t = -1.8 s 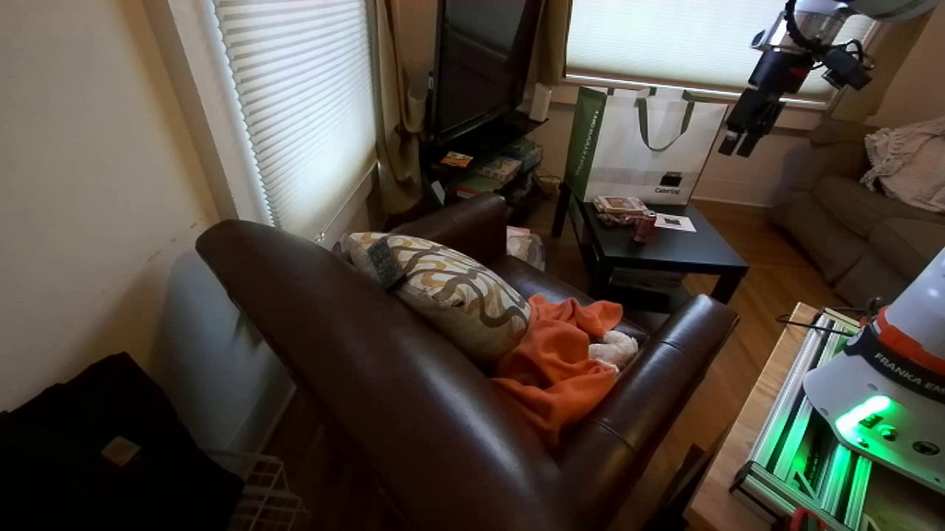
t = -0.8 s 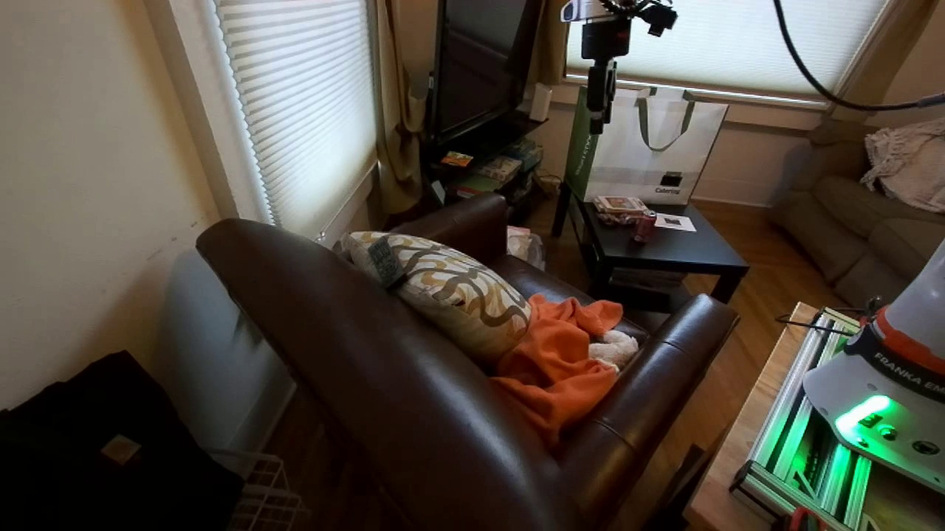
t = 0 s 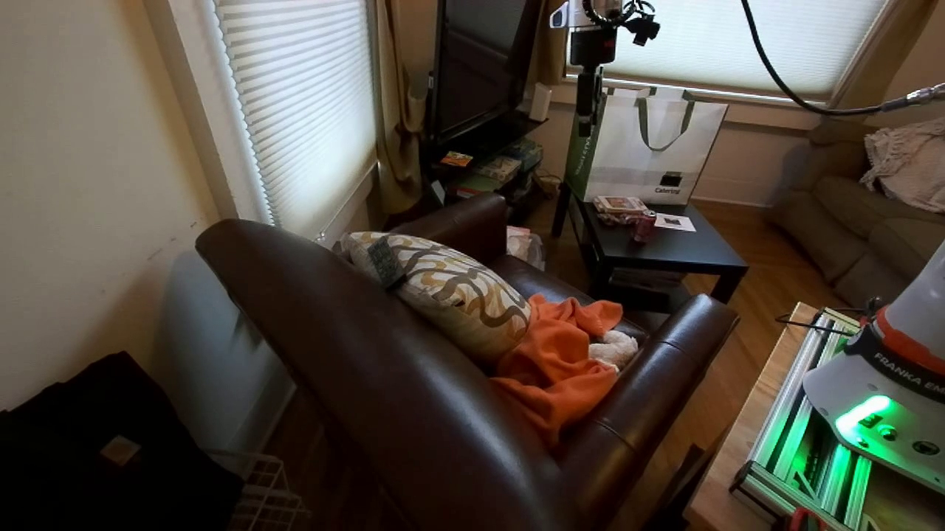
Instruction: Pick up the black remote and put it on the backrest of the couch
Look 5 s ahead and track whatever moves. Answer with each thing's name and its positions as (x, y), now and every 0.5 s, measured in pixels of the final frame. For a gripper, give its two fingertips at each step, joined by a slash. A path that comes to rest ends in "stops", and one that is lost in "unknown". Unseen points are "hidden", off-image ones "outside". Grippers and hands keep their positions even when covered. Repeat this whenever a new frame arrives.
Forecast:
gripper: (591, 125)/(586, 136) (573, 152)/(583, 164) (574, 159)/(587, 169) (554, 145)/(558, 150) (541, 145)/(548, 151) (526, 146)/(531, 156) (506, 143)/(513, 159) (512, 150)/(510, 166) (482, 192)/(459, 211) (488, 189)/(456, 208) (486, 194)/(449, 210)

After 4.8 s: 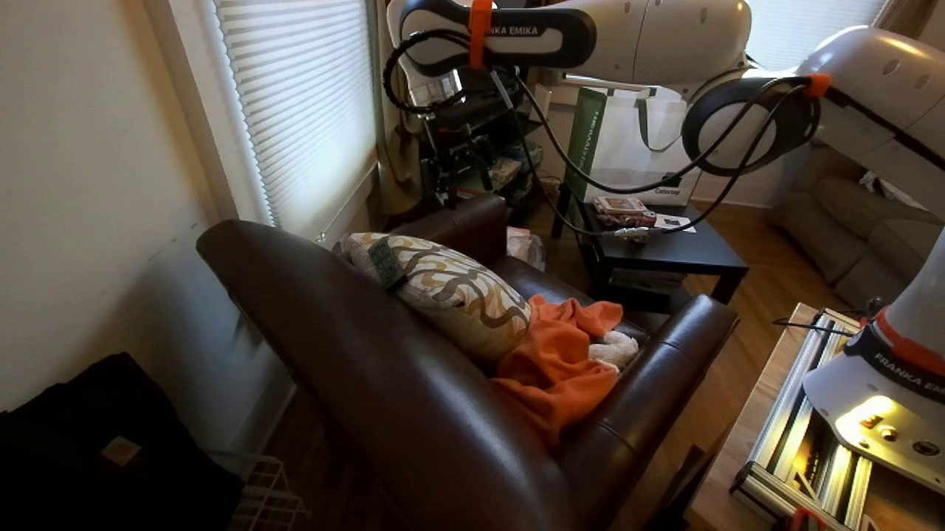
black remote: (385, 263) (385, 263) (385, 263) (385, 263) (385, 263) (385, 263) (385, 263) (388, 263) (394, 263) (385, 234) (363, 239)
gripper: (489, 189)/(456, 208) (464, 209)/(425, 218) (438, 198)/(398, 204) (426, 213)/(386, 220) (422, 224)/(383, 232) (404, 240)/(366, 250) (401, 253)/(363, 263) (417, 268)/(385, 277) (412, 272)/(399, 275) (404, 243)/(392, 246) (380, 245)/(368, 252)

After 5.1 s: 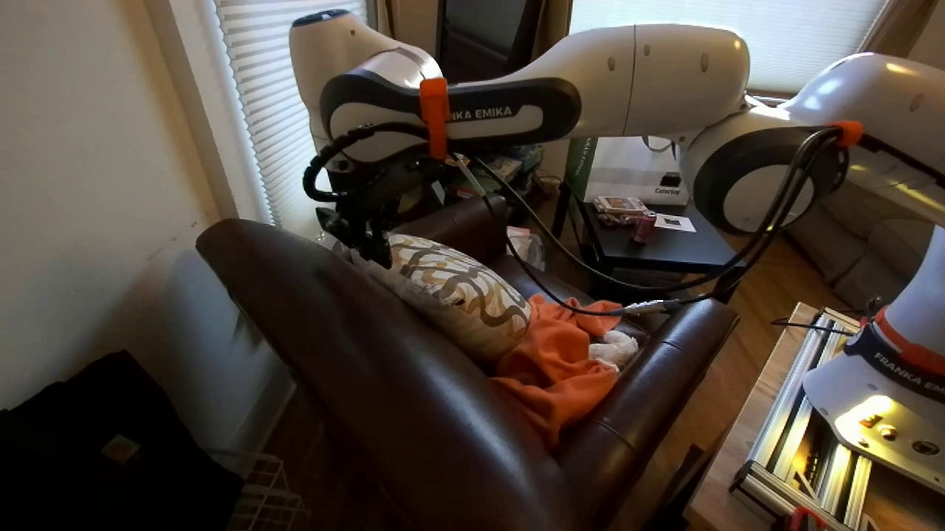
black remote: (360, 240) (356, 270) (346, 272) (328, 265) (299, 272) (279, 282) (305, 303) (342, 299) (353, 289) (351, 289) (325, 292)
gripper: (380, 249)/(368, 256) (377, 279)/(362, 290) (379, 274)/(364, 285) (346, 254)/(332, 264) (317, 273)/(300, 281) (301, 292)/(282, 296) (331, 317)/(312, 321) (378, 303)/(362, 310) (381, 288)/(365, 296) (380, 287)/(365, 295) (341, 291)/(325, 301)

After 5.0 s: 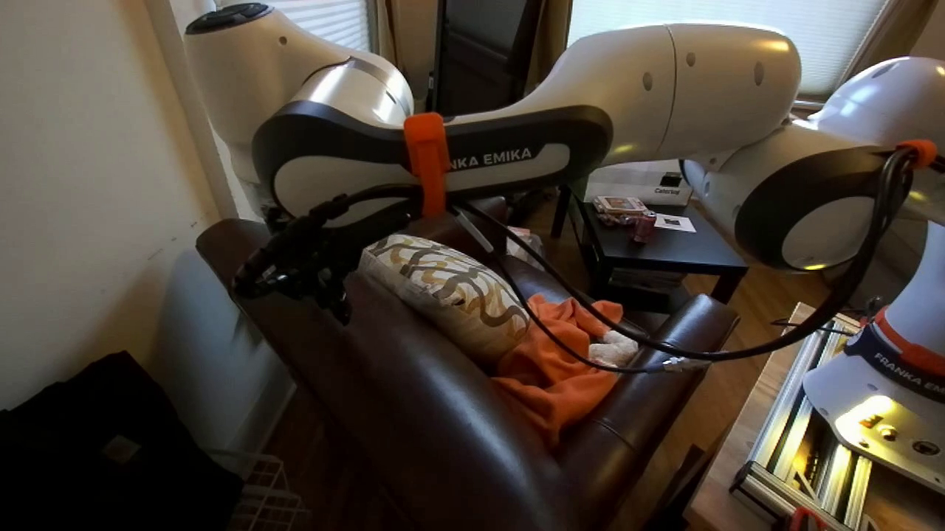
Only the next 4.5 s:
black remote: (325, 292) (333, 299) (339, 305) (343, 307) (346, 307) (333, 306) (320, 305) (323, 305) (330, 301) (334, 298)
gripper: (341, 291)/(325, 301) (349, 299)/(333, 309) (353, 304)/(338, 315) (366, 292)/(325, 320) (367, 299)/(341, 318) (357, 302)/(333, 318) (331, 304)/(304, 317) (340, 302)/(313, 314) (351, 294)/(306, 315) (358, 292)/(306, 317)

